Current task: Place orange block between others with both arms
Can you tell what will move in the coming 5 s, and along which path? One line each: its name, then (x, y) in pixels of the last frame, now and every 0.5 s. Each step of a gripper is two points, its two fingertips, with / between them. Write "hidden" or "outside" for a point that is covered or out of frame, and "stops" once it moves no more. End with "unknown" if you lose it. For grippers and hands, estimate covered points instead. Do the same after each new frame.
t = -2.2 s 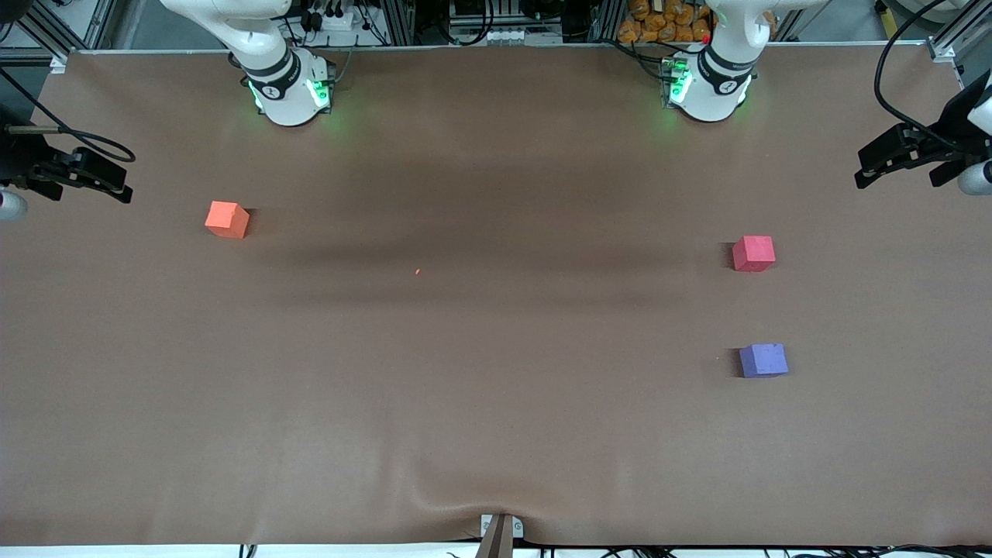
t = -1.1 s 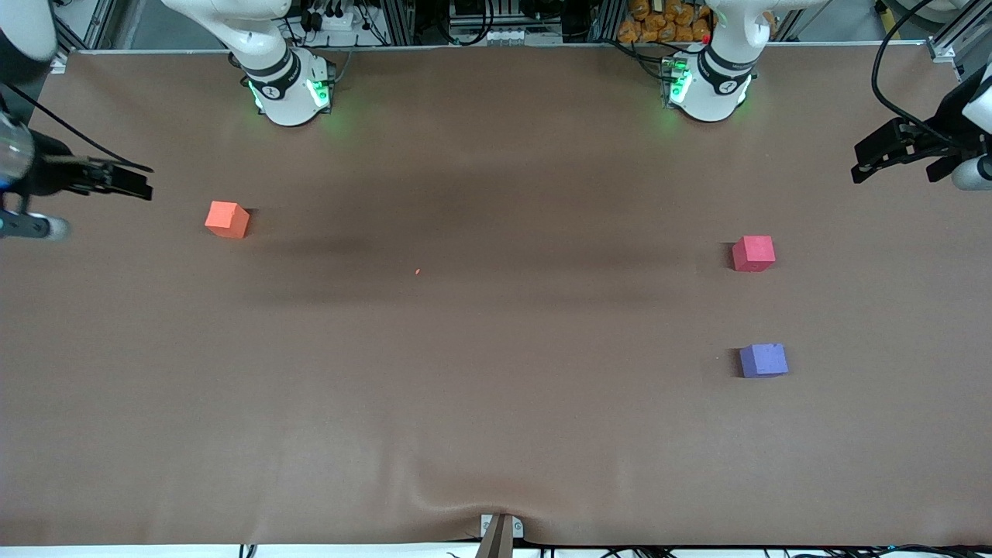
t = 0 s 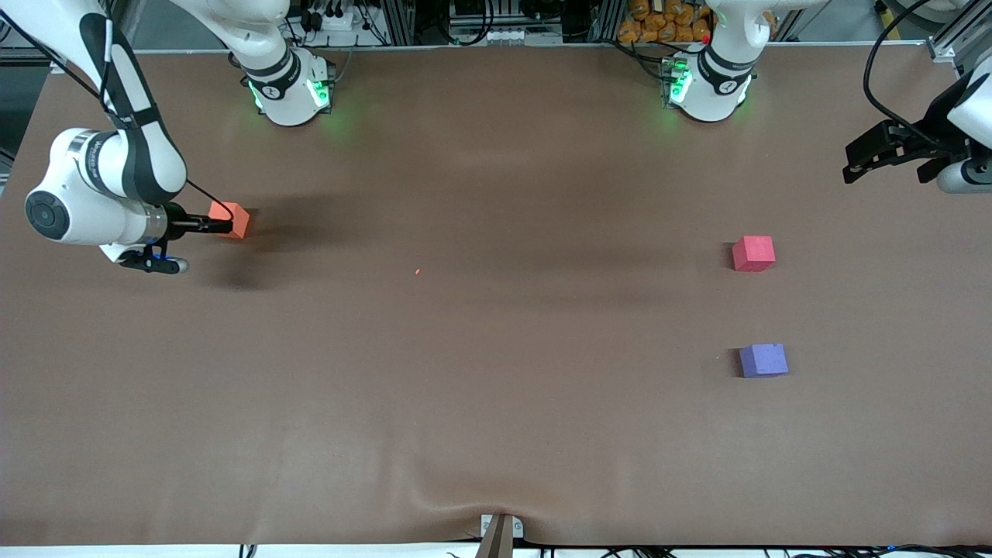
orange block: (228, 220) (228, 220) (228, 220) (237, 229) (280, 251) (361, 259) (427, 268) (471, 282) (484, 282) (491, 280) (491, 279)
robot's left gripper: (848, 178)/(916, 177) (843, 179)/(911, 177) (842, 179)/(910, 178) (841, 180)/(908, 179) (840, 181)/(907, 180) (839, 182)/(906, 181) (836, 188)/(903, 187) (837, 190)/(903, 189) (837, 190)/(904, 189) (835, 191)/(902, 191) (764, 216)/(827, 215)
robot's right gripper: (191, 219)/(228, 225) (190, 215)/(224, 219) (205, 214)/(234, 218) (219, 221)/(237, 222) (254, 248)/(274, 246) (355, 247)/(377, 239) (424, 266)/(444, 256) (457, 276)/(479, 273) (478, 274)/(500, 274) (463, 277)/(505, 276) (300, 310)/(350, 307)

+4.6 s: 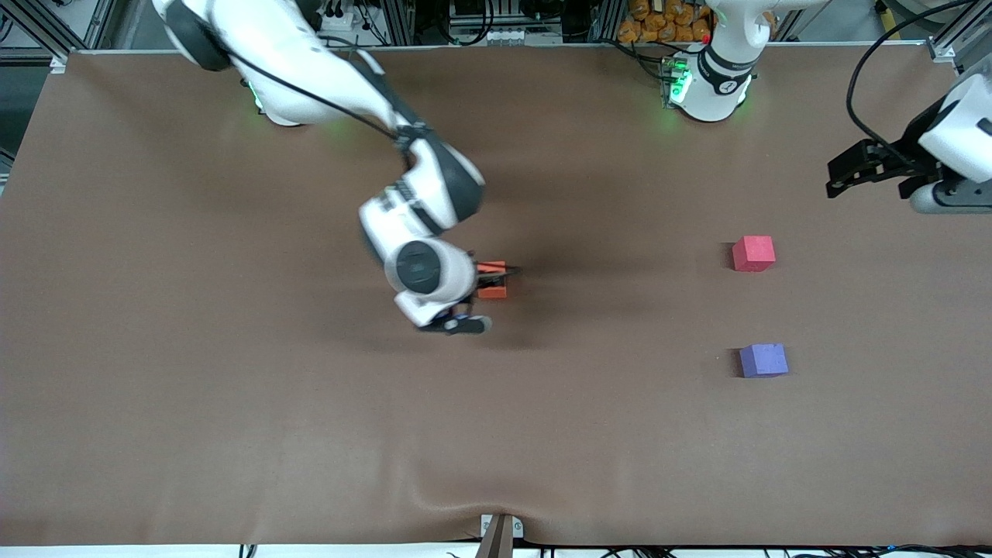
orange block: (491, 279) (491, 279) (491, 279) (491, 279) (491, 279) (491, 279) (491, 279) (497, 283) (526, 295) (611, 301) (695, 306)
robot's left gripper: (830, 193)/(897, 193) (739, 219)/(802, 218) (611, 239)/(667, 240) (501, 255)/(549, 256) (470, 265)/(513, 262) (470, 276)/(512, 274) (471, 280)/(511, 278) (478, 279)/(501, 278) (509, 306)/(534, 304) (627, 336)/(653, 335) (736, 323)/(764, 323)
robot's right gripper: (447, 282)/(490, 282) (265, 306)/(316, 303) (133, 229)/(191, 229) (81, 203)/(145, 202) (69, 203)/(133, 201) (82, 201)/(144, 200) (99, 197)/(161, 195) stops

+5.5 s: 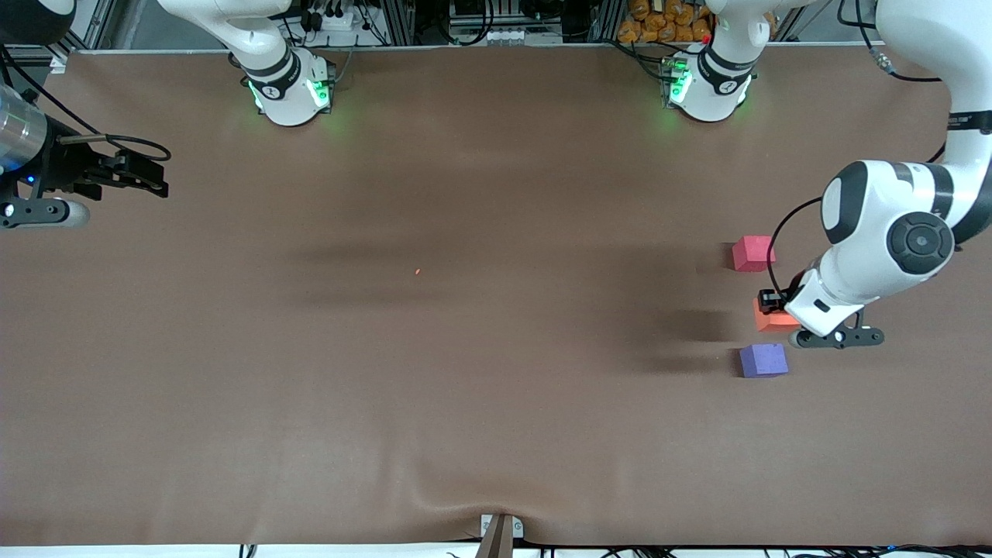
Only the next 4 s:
robot's left gripper: (767, 311)/(792, 309) (749, 302)/(771, 302) (753, 306)/(774, 307) (750, 307)/(772, 308) (750, 307)/(772, 307) (747, 309)/(778, 310) (765, 315)/(810, 316) (823, 295)/(882, 295) (863, 233)/(931, 233)

